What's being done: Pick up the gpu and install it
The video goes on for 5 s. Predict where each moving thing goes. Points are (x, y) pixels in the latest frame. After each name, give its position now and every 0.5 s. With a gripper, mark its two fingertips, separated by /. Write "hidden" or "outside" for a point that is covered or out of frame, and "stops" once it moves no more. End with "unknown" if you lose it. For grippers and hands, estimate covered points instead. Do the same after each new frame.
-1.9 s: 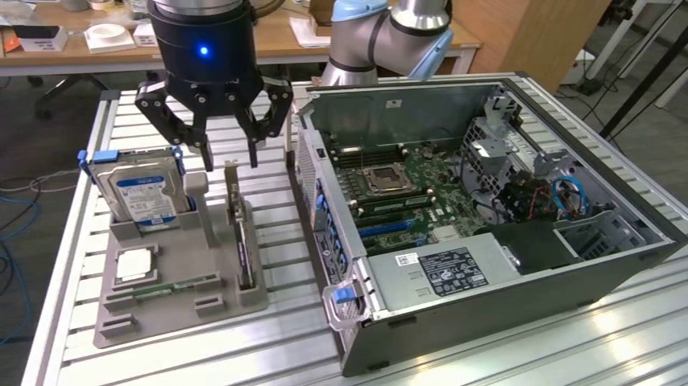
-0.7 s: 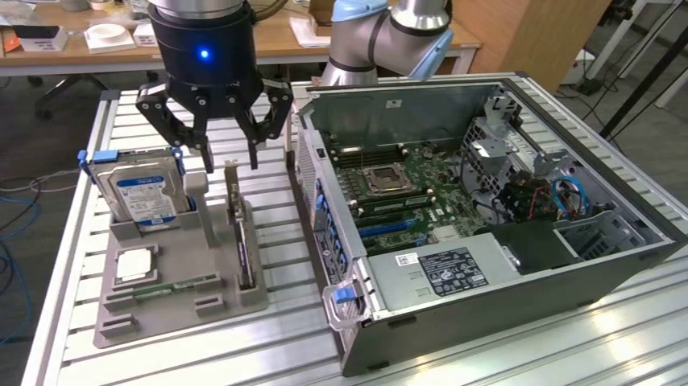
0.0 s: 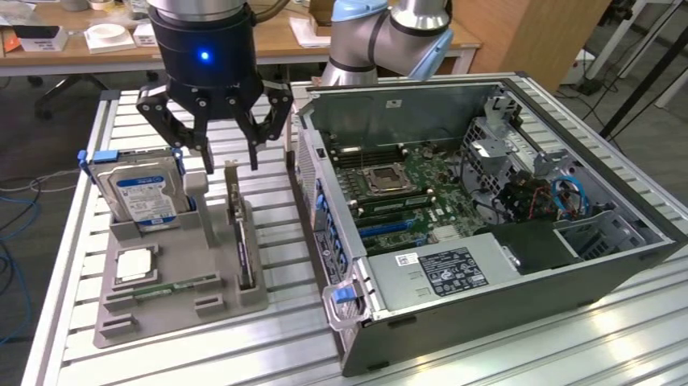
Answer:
black two-finger gripper: (211, 174)/(255, 169) (211, 175)/(255, 171) (211, 177)/(255, 172) (211, 178)/(255, 174) (212, 180)/(255, 175) (212, 181)/(255, 176) (212, 182)/(256, 177) (212, 184)/(256, 180) (213, 187)/(256, 182) stops

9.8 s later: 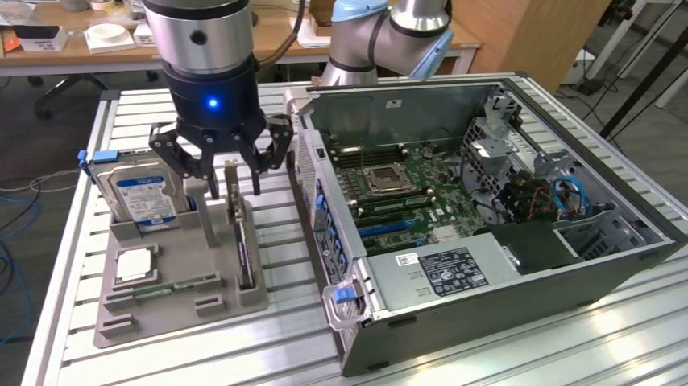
black two-finger gripper: (215, 199)/(257, 194) (216, 201)/(257, 196) (217, 203)/(258, 199) (217, 205)/(258, 200) (217, 206)/(258, 202) (218, 208)/(258, 204) (218, 211)/(258, 206) (219, 213)/(258, 209) (219, 216)/(259, 211) stops

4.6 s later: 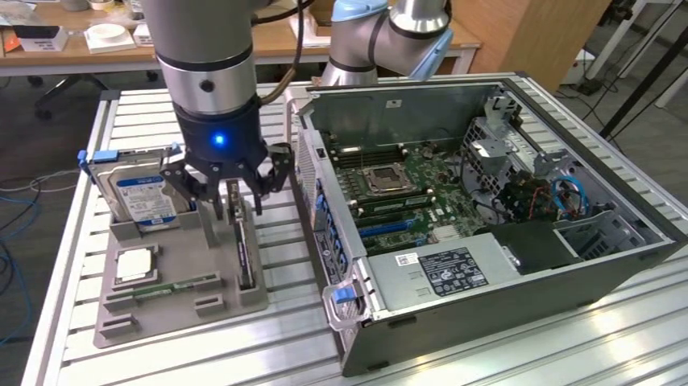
black two-finger gripper: (219, 219)/(259, 214) (220, 221)/(259, 217) (221, 224)/(260, 219) (221, 226)/(260, 222) (221, 228)/(260, 224) (222, 231)/(261, 226) (223, 234)/(261, 229) (224, 237)/(261, 233) (224, 240)/(262, 235) (225, 243)/(262, 238) (225, 246)/(262, 241)

